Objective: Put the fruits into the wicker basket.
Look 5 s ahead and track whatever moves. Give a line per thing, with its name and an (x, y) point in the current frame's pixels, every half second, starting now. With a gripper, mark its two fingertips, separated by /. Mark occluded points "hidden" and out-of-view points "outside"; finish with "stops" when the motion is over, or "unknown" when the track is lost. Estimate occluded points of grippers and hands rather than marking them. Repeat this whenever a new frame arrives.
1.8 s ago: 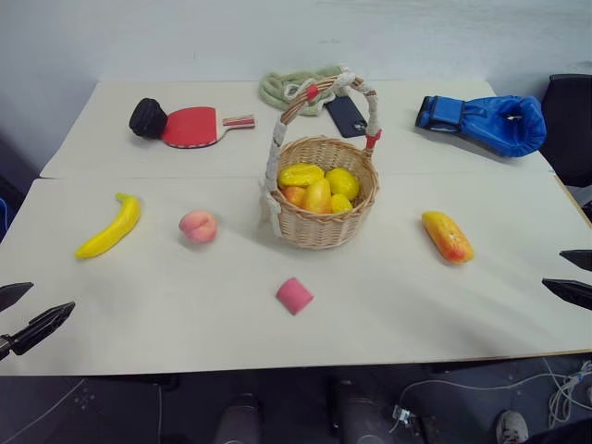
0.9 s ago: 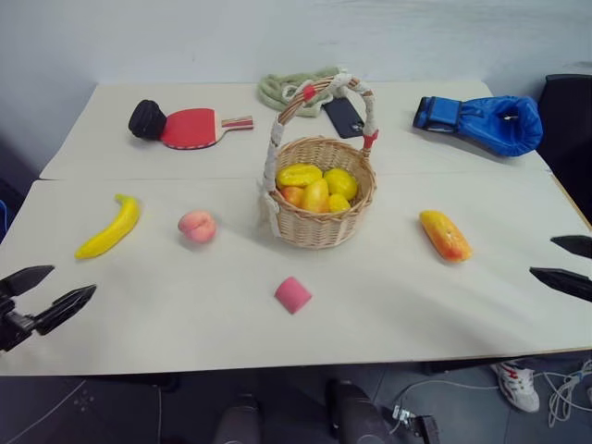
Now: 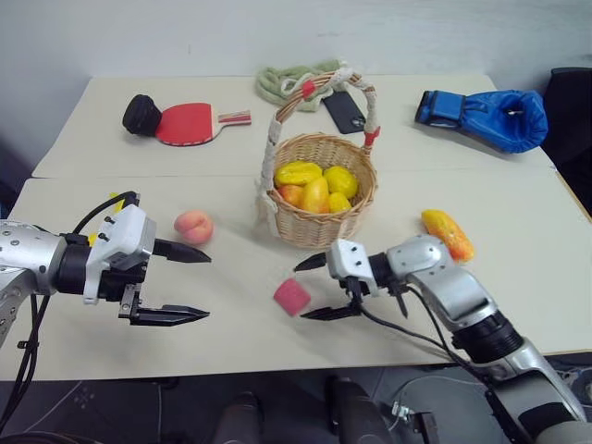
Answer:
pink cylinder block: (293, 297) (283, 300) (279, 297) (276, 296) (281, 291) (384, 260) (521, 234) (516, 251) (524, 255) (528, 258) hidden
yellow-red mango: (448, 235) (443, 233) (441, 233) (439, 232) (441, 233) (441, 233) (433, 231) (432, 230) (440, 232) stops
wicker basket: (320, 176) (316, 176) (313, 176) (312, 176) (314, 176) (314, 176) (306, 177) (305, 176) (313, 175) stops
left gripper: (212, 261)/(210, 314) (216, 258)/(216, 311) (223, 251)/(222, 303) (222, 250)/(223, 301) (222, 250)/(223, 302) (252, 239)/(252, 293) (283, 226)/(282, 282) (264, 217)/(265, 266) (166, 214)/(178, 237) (105, 216)/(123, 227) (115, 223)/(133, 235)
right gripper: (293, 270)/(300, 315) (290, 288)/(294, 311) (290, 275)/(290, 306) (284, 272)/(281, 309) (282, 279)/(279, 308) (386, 258)/(380, 270) (520, 234)/(509, 241) (512, 232)/(497, 237) (429, 207)/(417, 240) (381, 197)/(371, 245) (393, 205)/(383, 252)

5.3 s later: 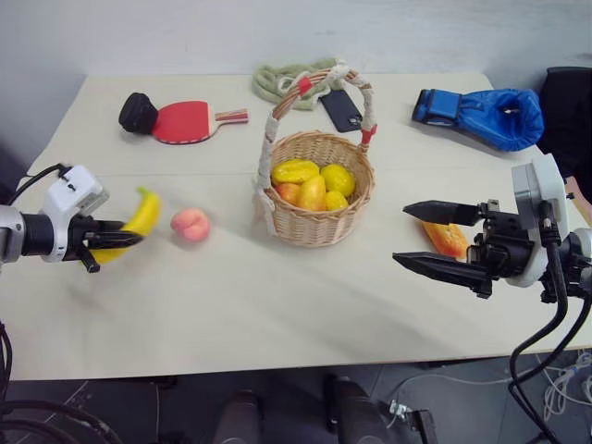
yellow banana: (131, 228) (231, 213) (322, 180) (319, 196) (318, 201) (320, 195) (324, 175) (327, 158) (327, 176) stops
left gripper: (129, 225)/(143, 238) (230, 207)/(244, 223) (325, 173)/(338, 184) (312, 166)/(336, 181) (304, 166)/(334, 187) (311, 184)/(331, 205) (318, 170)/(333, 185) (325, 152)/(342, 164) (288, 179)/(313, 197) (121, 225)/(149, 247) (82, 235)/(117, 255)
right gripper: (402, 209)/(392, 255) (418, 202)/(402, 247) (427, 195)/(404, 238) (419, 192)/(395, 235) (409, 189)/(386, 232) (411, 186)/(386, 227) (410, 187)/(384, 227) (408, 189)/(382, 228) (400, 192)/(377, 233) (393, 194)/(379, 237) (392, 199)/(382, 245)

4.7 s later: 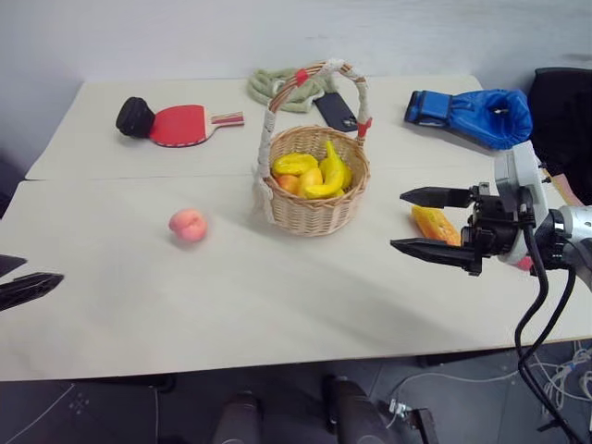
pink cylinder block: (521, 256) hidden hidden hidden hidden hidden hidden hidden hidden (509, 249) (515, 249)
pink peach: (188, 226) (182, 228) (185, 227) (206, 228) (286, 182) (314, 151) (297, 175) (289, 175) (281, 178) stops
wicker basket: (314, 166) (308, 166) (309, 166) (313, 166) (314, 166) (316, 166) (314, 166) (314, 166) (305, 169) stops
left gripper: (27, 261)/(64, 277) (119, 217)/(153, 241) (168, 215)/(190, 239) (207, 213)/(225, 244) (282, 172)/(306, 198) (312, 148)/(332, 162) (302, 160)/(323, 175) (284, 157)/(307, 199) (271, 194)/(277, 240) (271, 216)/(268, 265) (277, 211)/(279, 260)
right gripper: (400, 196)/(389, 242) (387, 201)/(376, 246) (391, 199)/(376, 244) (392, 199)/(376, 243) (391, 203)/(374, 246) (400, 193)/(377, 237) (402, 191)/(378, 233) (406, 200)/(383, 241) (520, 263)/(499, 289) (551, 264)/(524, 279) (469, 224)/(440, 238)

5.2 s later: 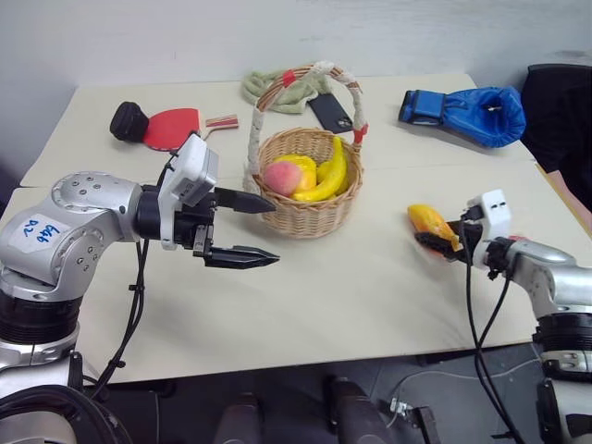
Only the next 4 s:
pink cylinder block: (516, 249) hidden (510, 243) hidden (505, 241) (503, 240) (507, 241) (512, 243) (512, 243)
yellow banana: (327, 176) (322, 175) (313, 175) (315, 175) (314, 176) (308, 170) (363, 171) (461, 195) (477, 208)
pink peach: (282, 178) (277, 177) (270, 174) (267, 174) (265, 175) (259, 161) (311, 150) (408, 167) (427, 174)
yellow-red mango: (434, 229) (426, 210) (325, 174) (310, 163) (309, 160) (305, 154) (364, 153) (464, 174) (482, 187)
wicker basket: (305, 169) (301, 167) (296, 164) (294, 164) (293, 165) (288, 154) (345, 149) (447, 167) (465, 176)
left gripper: (277, 208)/(280, 258) (269, 199)/(276, 246) (254, 177)/(267, 221) (248, 170)/(263, 215) (250, 164)/(265, 210) (251, 159)/(268, 206) (261, 159)/(277, 204) (277, 158)/(290, 202) (283, 157)/(295, 202)
right gripper: (438, 223)/(414, 236) (432, 204)/(407, 216) (331, 167)/(306, 185) (345, 134)/(315, 153) (348, 122)/(321, 131) (334, 119)/(320, 123) (401, 121)/(390, 125) (518, 148)/(500, 153) (539, 168)/(512, 172)

